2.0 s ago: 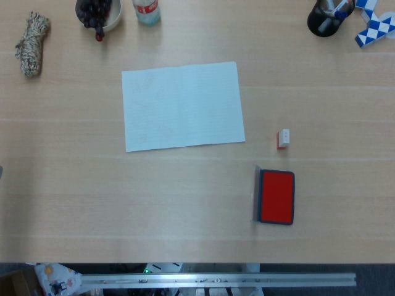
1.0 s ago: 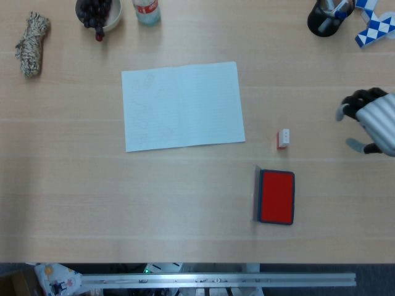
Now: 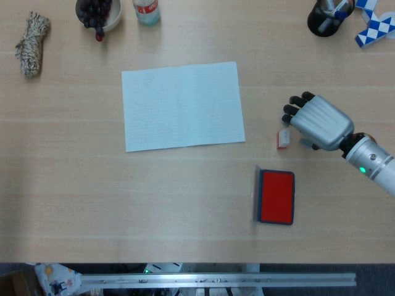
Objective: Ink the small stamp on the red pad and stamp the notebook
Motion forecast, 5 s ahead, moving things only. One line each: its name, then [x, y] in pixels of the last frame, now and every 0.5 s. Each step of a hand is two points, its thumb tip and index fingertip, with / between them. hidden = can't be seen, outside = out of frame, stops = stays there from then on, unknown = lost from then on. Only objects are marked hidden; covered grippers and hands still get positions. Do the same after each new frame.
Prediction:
small white and red stamp: [283, 139] [283, 139] [280, 139] [280, 139] [280, 140] [280, 140] [281, 144] [286, 159] [289, 178] [285, 182] [282, 186]
five-fingered robot hand: [302, 141]/[286, 125] [293, 142]/[278, 126] [283, 142]/[270, 125] [284, 143]/[273, 128] [285, 144]/[276, 131] [284, 143]/[277, 134] [287, 147]/[280, 138] [292, 162]/[287, 153] [293, 182]/[287, 174] [289, 185]/[281, 178] [286, 188]/[277, 181]

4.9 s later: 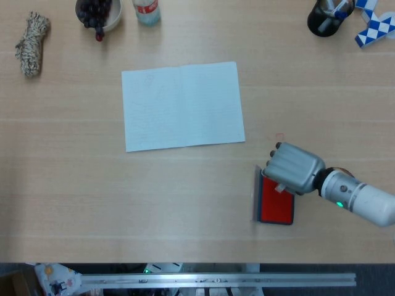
small white and red stamp: [282, 186] [281, 187] [284, 187] [282, 185] [272, 149] [249, 131] [234, 129] [230, 129] [230, 129] [230, 128] [230, 126]
five-fingered robot hand: [286, 188]/[278, 181] [286, 189]/[276, 182] [288, 189]/[280, 181] [286, 187]/[278, 180] [277, 151]/[271, 143] [254, 133]/[248, 126] [239, 131]/[232, 124] [234, 131]/[228, 123] [234, 130]/[227, 123] stops

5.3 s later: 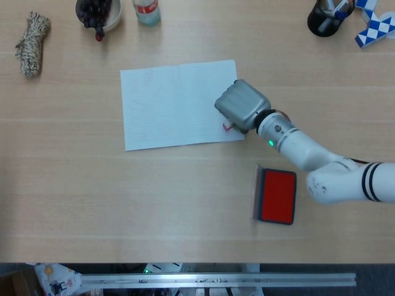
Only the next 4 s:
small white and red stamp: [230, 124] [271, 116] [294, 123] stops
five-fingered robot hand: [235, 126]/[228, 119] [276, 118]/[270, 110] [298, 125]/[293, 118] [297, 128]/[291, 120] [297, 128]/[289, 118] [300, 128]/[282, 105] [340, 114]/[325, 84] [381, 104]/[373, 74] outside

